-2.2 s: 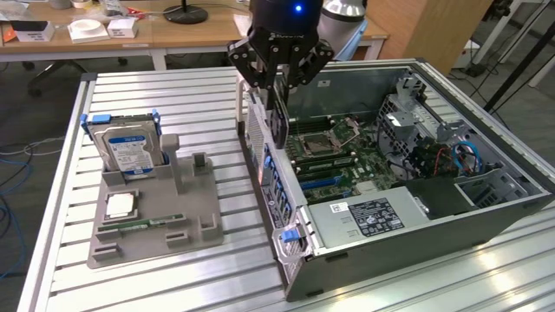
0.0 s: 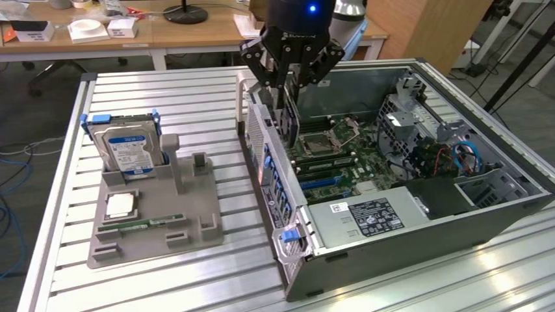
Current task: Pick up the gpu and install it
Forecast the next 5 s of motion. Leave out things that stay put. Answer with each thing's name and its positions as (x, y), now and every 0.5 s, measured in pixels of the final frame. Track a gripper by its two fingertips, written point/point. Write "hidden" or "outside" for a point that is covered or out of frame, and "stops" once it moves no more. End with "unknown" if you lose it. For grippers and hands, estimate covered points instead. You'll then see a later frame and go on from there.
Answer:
black graphics card: (287, 110) (289, 110) (292, 109) (294, 109) (296, 108) (299, 108) (301, 108) (304, 108) (306, 108) stops
gripper: (290, 105)/(280, 106) (292, 105)/(282, 106) (295, 105)/(284, 106) (297, 105)/(286, 105) (299, 104)/(289, 105) (301, 104)/(291, 105) (304, 104)/(294, 105) (306, 104)/(296, 104) (308, 104)/(298, 104) stops

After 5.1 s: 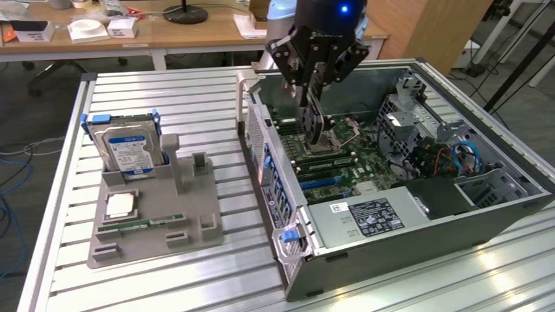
black graphics card: (310, 107) (312, 107) (314, 106) (316, 106) (318, 105) (320, 105) (321, 105) (323, 104) (325, 104) stops
gripper: (312, 103)/(302, 104) (314, 103)/(304, 104) (316, 103)/(306, 103) (317, 103)/(307, 103) (319, 102)/(309, 103) (321, 102)/(311, 103) (323, 102)/(313, 103) (325, 102)/(315, 102) (327, 102)/(317, 102) stops

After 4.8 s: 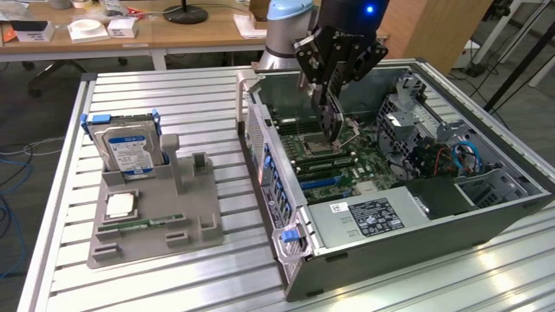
black graphics card: (328, 104) (330, 103) (332, 103) (334, 103) (335, 103) (337, 102) (339, 102) (341, 102) (343, 101) stops
gripper: (330, 101)/(320, 102) (332, 101)/(322, 102) (334, 101)/(324, 102) (336, 101)/(326, 101) (338, 101)/(328, 101) (340, 100)/(330, 101) (342, 100)/(332, 101) (344, 100)/(334, 101) (346, 100)/(336, 100) stops

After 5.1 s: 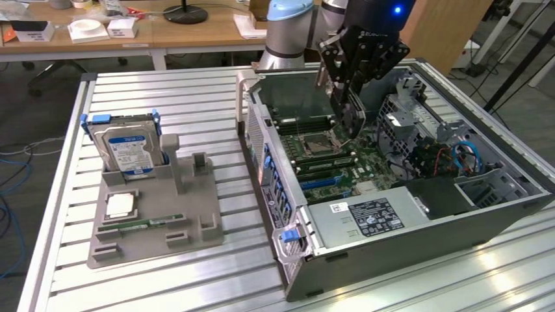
black graphics card: (347, 101) (349, 101) (350, 100) (352, 100) (354, 100) (356, 99) (358, 99) (360, 99) stops
gripper: (350, 99)/(341, 100) (352, 99)/(342, 100) (354, 99)/(344, 100) (356, 99)/(346, 99) (358, 99)/(348, 99) (360, 98)/(351, 99) (362, 98)/(353, 99) (364, 98)/(355, 98) (366, 98)/(357, 98) stops

